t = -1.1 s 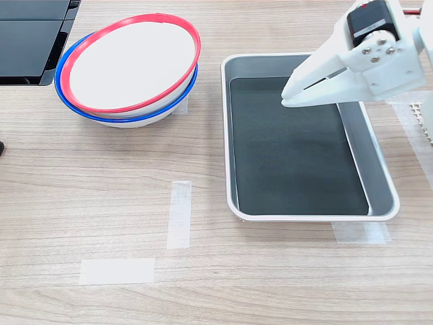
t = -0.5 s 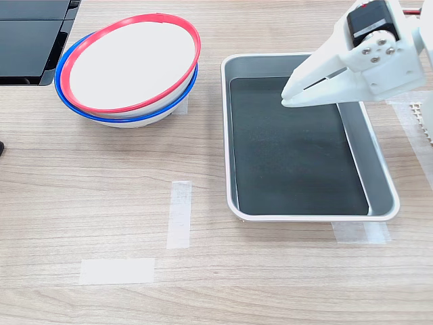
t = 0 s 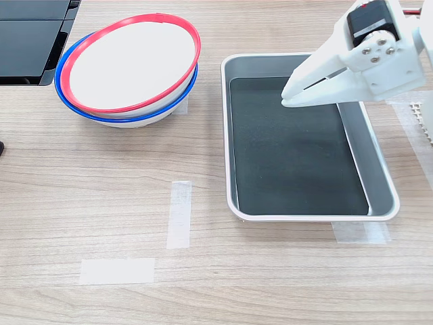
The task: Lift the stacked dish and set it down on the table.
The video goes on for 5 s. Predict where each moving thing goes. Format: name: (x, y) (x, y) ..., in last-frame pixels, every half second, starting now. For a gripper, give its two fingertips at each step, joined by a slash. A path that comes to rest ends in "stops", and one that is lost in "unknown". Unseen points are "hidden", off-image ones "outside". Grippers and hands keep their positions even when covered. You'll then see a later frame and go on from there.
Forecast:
white bowl with red rim: (131, 66) (131, 66) (131, 66) (129, 66) (122, 62) (115, 59) (100, 124) (85, 190) (93, 217) (101, 215) (101, 215)
white robot gripper: (283, 96)/(283, 103) (276, 89)/(282, 99) (246, 51)/(266, 65) (189, 38)/(222, 52) (183, 41)/(204, 54) (177, 45)/(185, 56) (173, 89)/(183, 98) (168, 133)/(181, 140) (171, 166)/(184, 169) (181, 167)/(196, 168) (212, 102)/(223, 104)

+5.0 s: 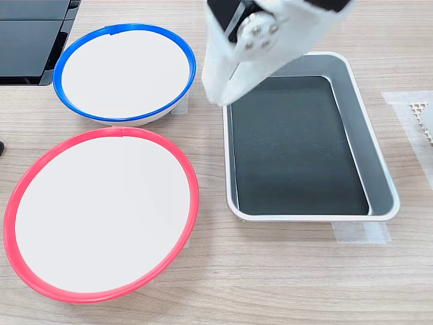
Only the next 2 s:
white robot gripper: (212, 102)/(223, 104) (248, 102)/(253, 107) (283, 102)/(284, 109) stops

